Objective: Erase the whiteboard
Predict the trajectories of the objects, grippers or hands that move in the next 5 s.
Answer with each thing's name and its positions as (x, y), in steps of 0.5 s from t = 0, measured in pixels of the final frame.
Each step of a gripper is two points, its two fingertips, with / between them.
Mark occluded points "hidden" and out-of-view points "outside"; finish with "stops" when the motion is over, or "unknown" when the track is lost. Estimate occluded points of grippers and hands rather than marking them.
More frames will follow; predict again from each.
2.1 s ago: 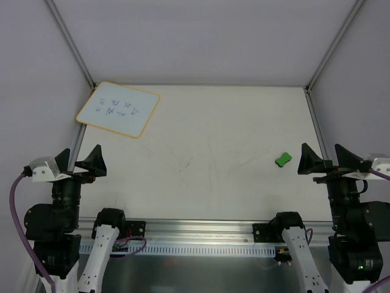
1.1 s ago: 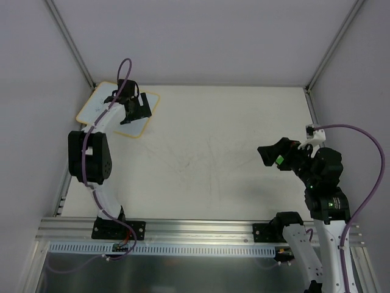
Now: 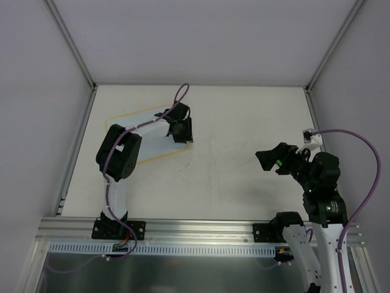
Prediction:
yellow-framed whiteboard: (146, 135) (179, 162) (182, 165) (182, 165) (182, 165) (182, 165) (182, 165) (182, 165) (183, 165) (194, 164) (208, 164)
green eraser: (283, 159) (283, 159) (283, 159) (283, 159) (283, 159) (282, 159) (281, 159) (278, 158) (263, 154) (242, 157) (226, 161)
robot's left gripper: (186, 144)/(192, 143) (228, 162)/(238, 163) (186, 144)/(206, 143) (144, 169)/(164, 164) (142, 168)/(163, 163) (141, 169)/(161, 163) (141, 169)/(161, 163) (136, 171)/(156, 163) (135, 176)/(148, 169) (153, 167)/(155, 166) (166, 167)/(166, 167)
robot's right gripper: (257, 152)/(275, 153) (271, 154)/(291, 163) (280, 158)/(295, 170) (280, 154)/(291, 163) (281, 153)/(289, 159) (281, 153)/(288, 158) (280, 155)/(287, 159) (280, 156)/(285, 159) (263, 147)/(268, 149) (240, 153)/(245, 153) (223, 157)/(228, 157)

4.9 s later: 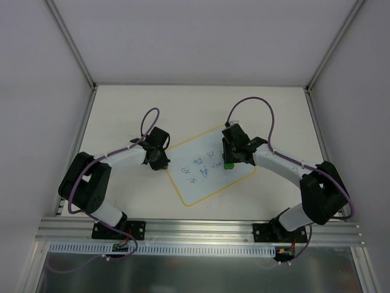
green eraser: (229, 162) (218, 159) (207, 157) (216, 160) (215, 169) (227, 166) (195, 166) (192, 169) (207, 174) (209, 174) (216, 170)
robot's right gripper: (226, 159)/(231, 158) (209, 155)/(213, 154) (201, 155)/(206, 155) (234, 149)/(238, 150) (212, 166)/(216, 166) (232, 163)/(237, 164) (191, 164)/(195, 163) (192, 167)/(197, 167) (220, 171)/(224, 171) (191, 179)/(195, 178) (218, 167)/(223, 168)

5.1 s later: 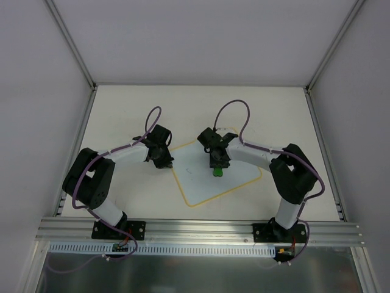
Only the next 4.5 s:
green eraser: (218, 169) (194, 169) (189, 172) (194, 184) (218, 176) (250, 164) (277, 152) (273, 147) stops
robot's left gripper: (171, 166)/(171, 166) (171, 166)/(171, 166) (171, 166)/(171, 166) (171, 166)/(171, 166) (171, 166)/(171, 166) (170, 166)/(170, 166) (166, 163)/(166, 163) (162, 165)/(168, 162) (153, 159)/(172, 151) (110, 124)/(135, 121)
robot's right gripper: (215, 166)/(220, 166) (189, 166)/(193, 165) (186, 167)/(191, 167) (191, 184)/(195, 182) (217, 173)/(221, 173) (254, 154)/(259, 155) (276, 152)/(280, 154) (271, 144)/(277, 147) (272, 132)/(291, 142) (311, 120)/(338, 130)

